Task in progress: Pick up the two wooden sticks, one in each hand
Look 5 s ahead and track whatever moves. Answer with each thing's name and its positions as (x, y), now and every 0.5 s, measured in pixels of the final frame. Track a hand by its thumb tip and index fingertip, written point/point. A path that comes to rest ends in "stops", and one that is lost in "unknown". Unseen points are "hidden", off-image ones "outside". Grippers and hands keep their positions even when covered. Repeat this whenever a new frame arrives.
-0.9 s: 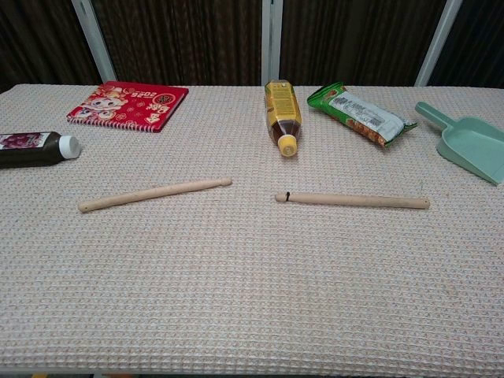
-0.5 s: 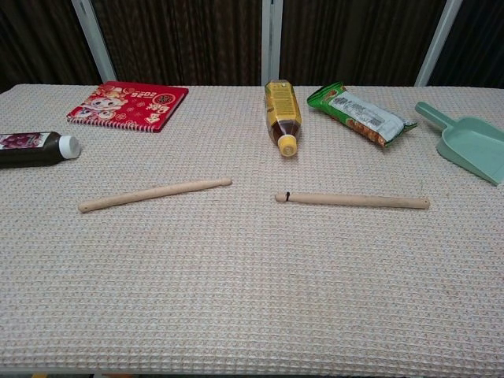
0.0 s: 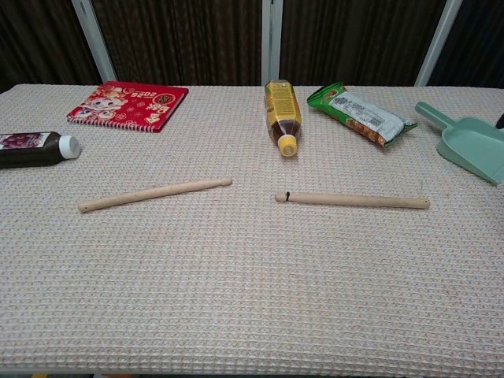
wooden drumstick with black band: (353, 201) (353, 201) (353, 200) (351, 199) (351, 191) (370, 148) (414, 100) (436, 78) (434, 86) (436, 87) (438, 87)
left robot hand: outside outside outside outside outside outside outside (102, 203)/(112, 180) (104, 210)/(113, 190) (102, 209)/(109, 194) (105, 207)/(109, 194)
right robot hand: outside (423, 202)/(406, 177) (409, 204)/(397, 188) (397, 207)/(387, 194) (395, 200)/(386, 187) (417, 160)/(409, 146) (465, 116)/(460, 100) (490, 96)/(488, 80) (487, 103)/(485, 87) (490, 105)/(481, 87) (492, 104)/(484, 87)

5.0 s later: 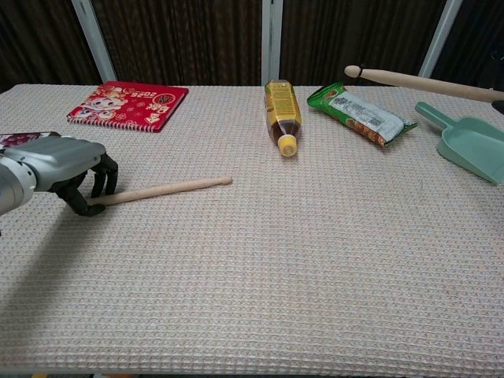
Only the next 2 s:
wooden drumstick with black band: (438, 87) (450, 83) (403, 110) (288, 126) (235, 102)
plain wooden drumstick: (155, 191) (161, 183) (181, 134) (229, 98) (247, 82)
left robot hand: (105, 207)/(109, 194) (109, 202)/(114, 189) (126, 174)/(128, 160) (166, 151)/(163, 143) (184, 145)/(181, 138)
right robot hand: (492, 104)/(484, 87) (502, 102)/(496, 86) (459, 139)/(451, 122) (351, 171)/(345, 154) (301, 157)/(298, 139)

